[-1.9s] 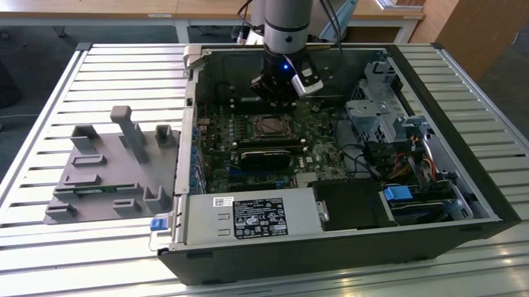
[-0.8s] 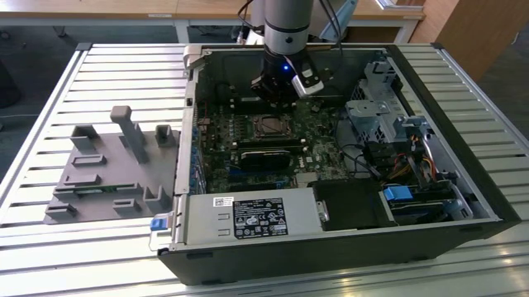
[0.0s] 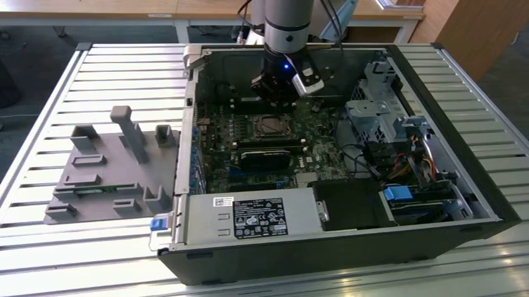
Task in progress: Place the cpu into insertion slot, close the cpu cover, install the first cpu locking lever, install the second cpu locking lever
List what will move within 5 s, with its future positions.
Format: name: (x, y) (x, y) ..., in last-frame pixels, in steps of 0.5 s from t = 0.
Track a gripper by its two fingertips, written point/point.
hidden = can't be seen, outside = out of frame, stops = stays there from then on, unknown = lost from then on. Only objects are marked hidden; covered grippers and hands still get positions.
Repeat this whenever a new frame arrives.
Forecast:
gripper: (281, 125)/(281, 125) (281, 123)/(281, 123) (282, 120)/(281, 120) (282, 120)/(282, 120) (282, 122)/(282, 122) (283, 124)/(283, 124) (283, 126)/(283, 126) (284, 128)/(284, 128) (285, 131)/(284, 131) (285, 133)/(284, 133) (285, 137)/(285, 137)

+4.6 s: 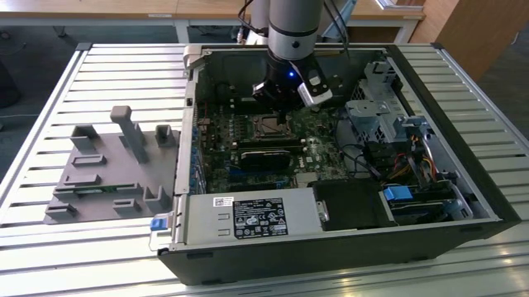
gripper: (285, 134)/(285, 134) (286, 137)/(285, 137) (286, 140)/(286, 140) (287, 141)/(286, 141) (287, 143)/(287, 143) (285, 144)/(284, 144) (282, 146)/(282, 146) (281, 146)/(280, 146) (278, 147)/(278, 147) (275, 147)/(275, 147) (272, 148)/(271, 148)

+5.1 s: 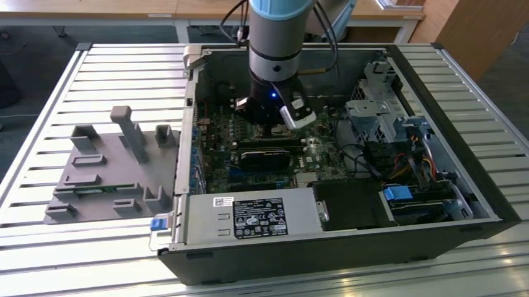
gripper: (272, 148)/(271, 148) (271, 150)/(271, 150) (268, 150)/(267, 150) (266, 150)/(266, 150) (266, 151)/(266, 151) (266, 152)/(266, 152) (266, 154)/(265, 154) (264, 154)/(263, 154) stops

